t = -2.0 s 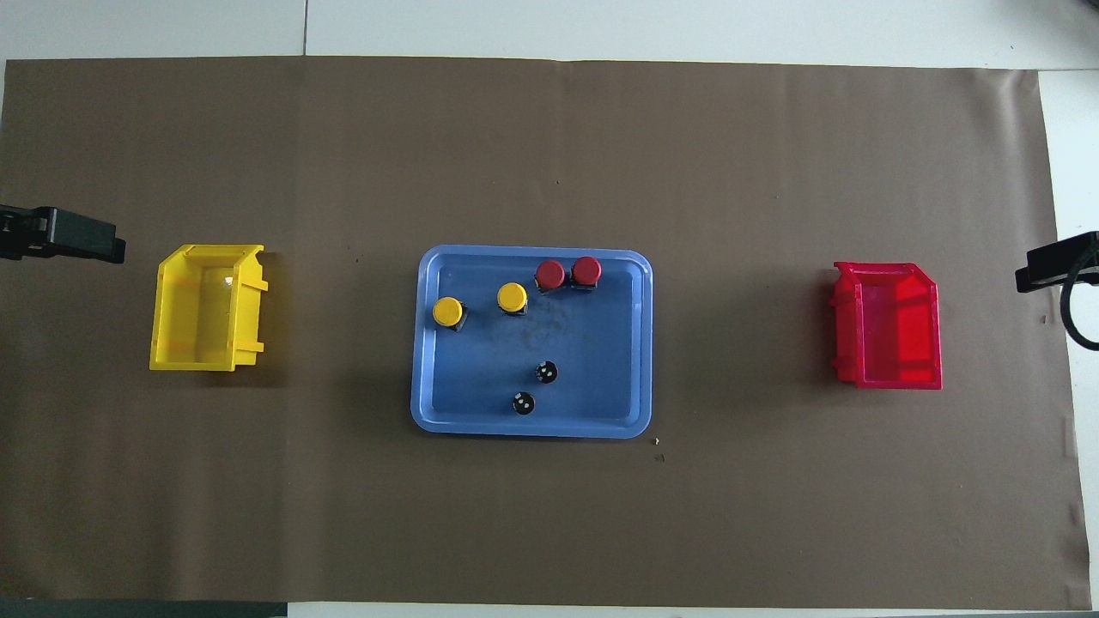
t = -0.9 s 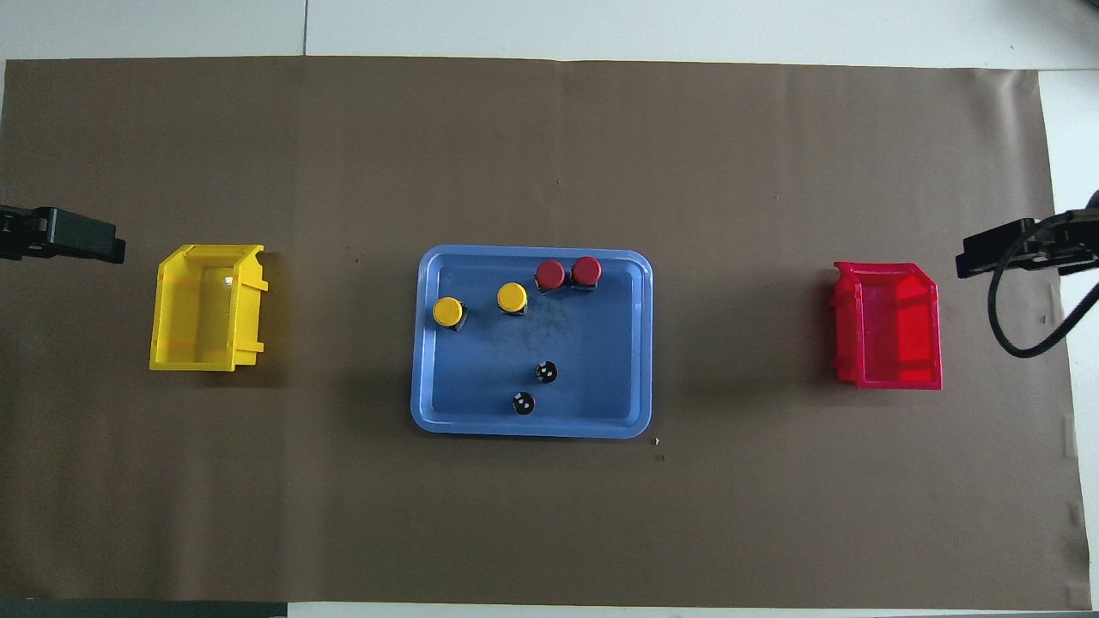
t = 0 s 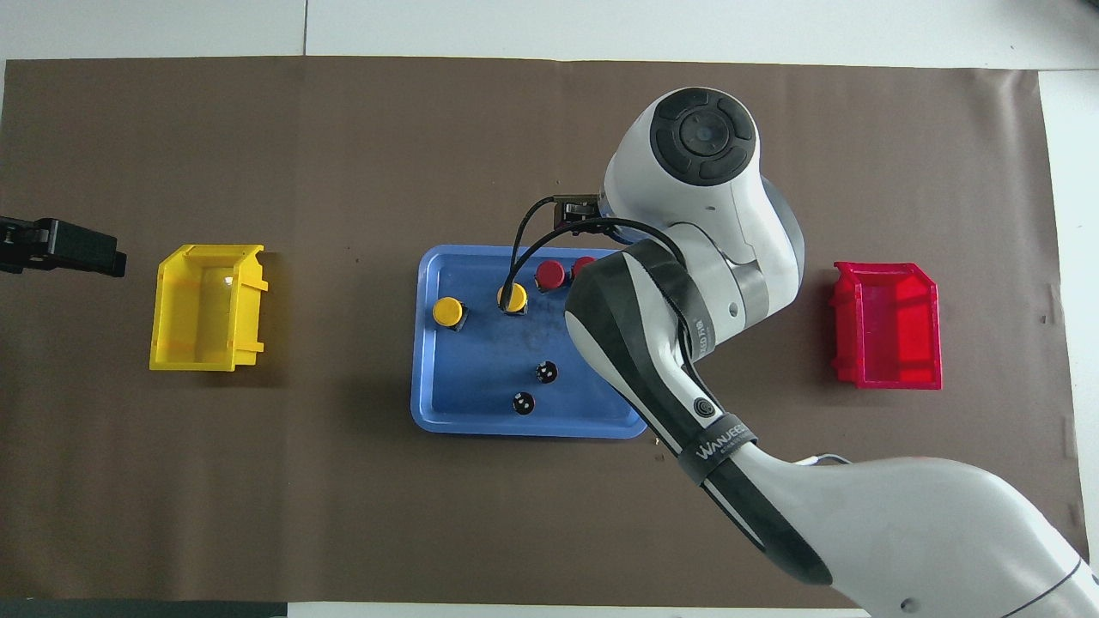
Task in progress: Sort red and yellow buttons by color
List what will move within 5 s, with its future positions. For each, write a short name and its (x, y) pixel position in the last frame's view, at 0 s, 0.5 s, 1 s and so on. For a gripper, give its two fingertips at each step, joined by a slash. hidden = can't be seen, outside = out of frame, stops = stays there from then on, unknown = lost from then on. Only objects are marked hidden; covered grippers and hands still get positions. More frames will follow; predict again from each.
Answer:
red button: (586, 271) (586, 271) hidden hidden hidden hidden (687, 252) (864, 299) (931, 322) (916, 330) (903, 340)
robot's left gripper: (113, 263)/(16, 261) (118, 274)/(23, 272) (115, 279)/(19, 277) (95, 278)/outside (95, 278)/outside (95, 278)/outside (201, 262)/(113, 267) (376, 285)/(300, 299) (465, 289)/(400, 305) (501, 307)/(442, 319) (465, 288)/(406, 301)
robot's right gripper: (647, 229)/(579, 225) (625, 249)/(573, 247) (611, 268)/(565, 267) (615, 267)/(570, 267) (614, 269)/(572, 269) (609, 272)/(576, 271) (652, 252)/(623, 252) (931, 301)/(896, 306) (959, 323)/(927, 328) (926, 331)/(897, 336) (909, 340)/(881, 344)

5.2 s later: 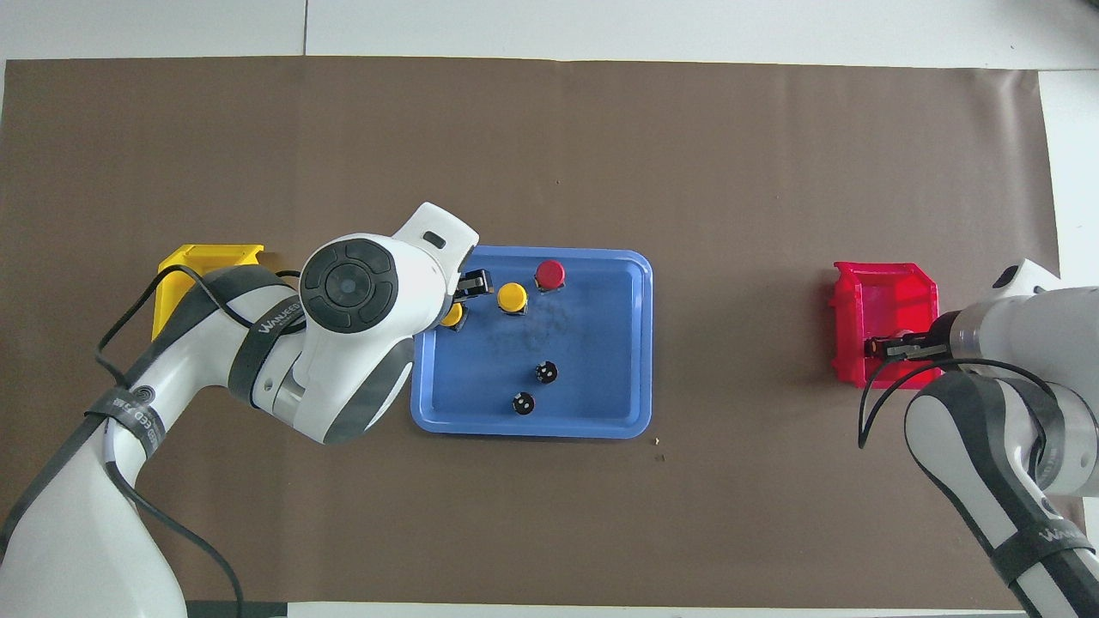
yellow button: (448, 312) (448, 312) (448, 312) (338, 305) (204, 295) (168, 301) (183, 316) (198, 330) stops
robot's left gripper: (469, 285)/(412, 297) (472, 294)/(417, 306) (459, 301)/(432, 307) (432, 298)/(401, 305) (202, 274)/(166, 276) (195, 296)/(164, 297) (209, 316)/(179, 317) (208, 323)/(179, 325) (212, 320)/(169, 322) (203, 285)/(133, 289) (167, 258)/(90, 261)
robot's right gripper: (911, 342)/(883, 346) (920, 336)/(884, 341) (960, 289)/(914, 298) (864, 232)/(810, 236) (633, 229)/(582, 228) (577, 227)/(530, 228) (575, 242)/(529, 243) (577, 250)/(532, 251) (577, 255)/(533, 257) (577, 260)/(535, 261) (573, 265)/(531, 267)

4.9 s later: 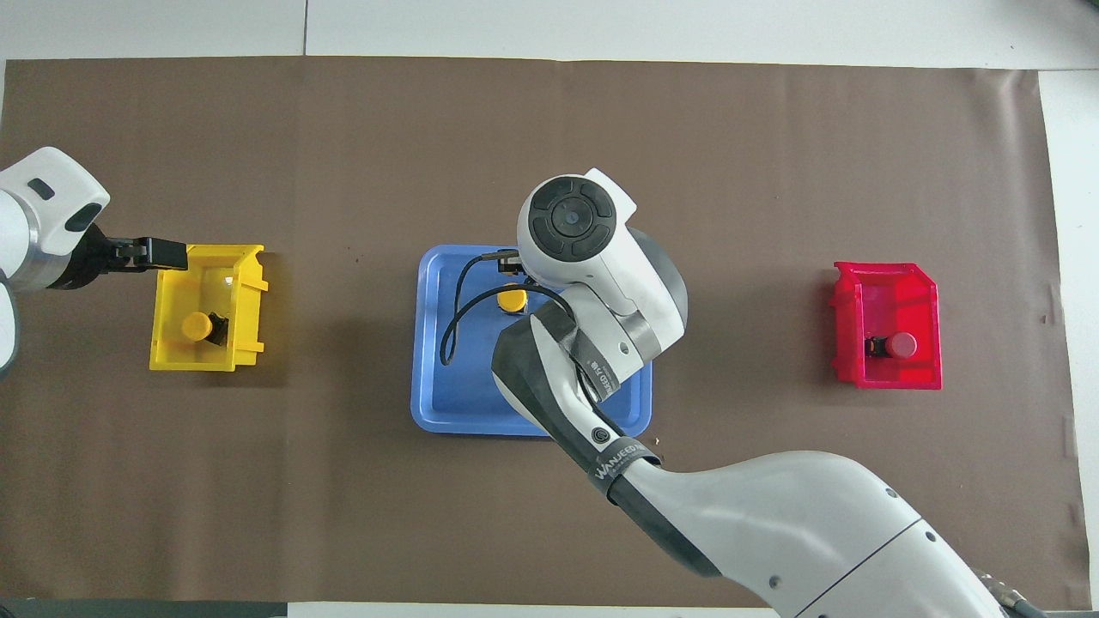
red button: hidden hidden (603, 252) hidden (903, 263) (901, 278) (897, 288) (890, 298) stops
yellow button: (512, 299) (512, 299) (512, 299) hidden hidden hidden (457, 282) (301, 253) (205, 249) (184, 268) (200, 280)
robot's left gripper: (176, 259)/(101, 263) (95, 268)/(2, 264) (206, 253)/(123, 253) (504, 290)/(436, 301) (533, 283)/(470, 294) (520, 290)/(488, 297) (502, 289)/(475, 297) (301, 236)/(267, 239) (191, 234)/(159, 238) (183, 256)/(152, 261) (198, 270)/(169, 275)
robot's right gripper: (574, 264)/(532, 266) (567, 266)/(539, 267) (622, 240)/(591, 241) (915, 237)/(879, 242) (924, 247)/(892, 252) (913, 268)/(883, 273) (919, 278)/(890, 284) (908, 285)/(880, 291) (900, 292)/(872, 298) (917, 291)/(875, 300) (1011, 271)/(934, 286)

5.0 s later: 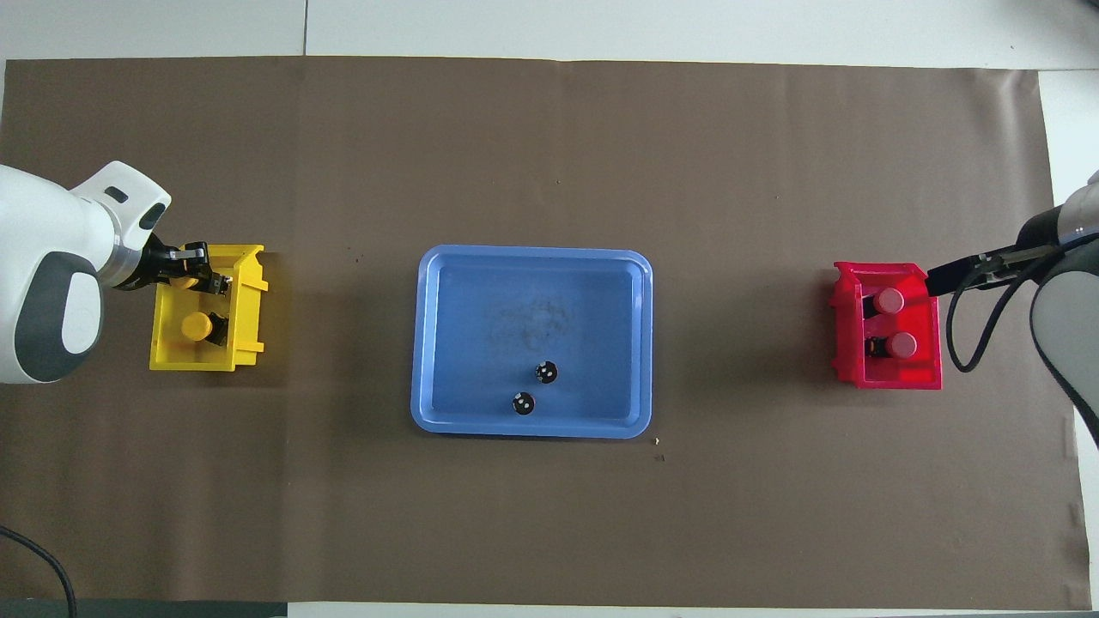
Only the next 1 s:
robot's left gripper: (198, 270)/(168, 275) (208, 263)/(155, 273) (148, 259)/(67, 265)
robot's right gripper: (999, 271)/(926, 285) outside/(1033, 282) outside/(1050, 282)

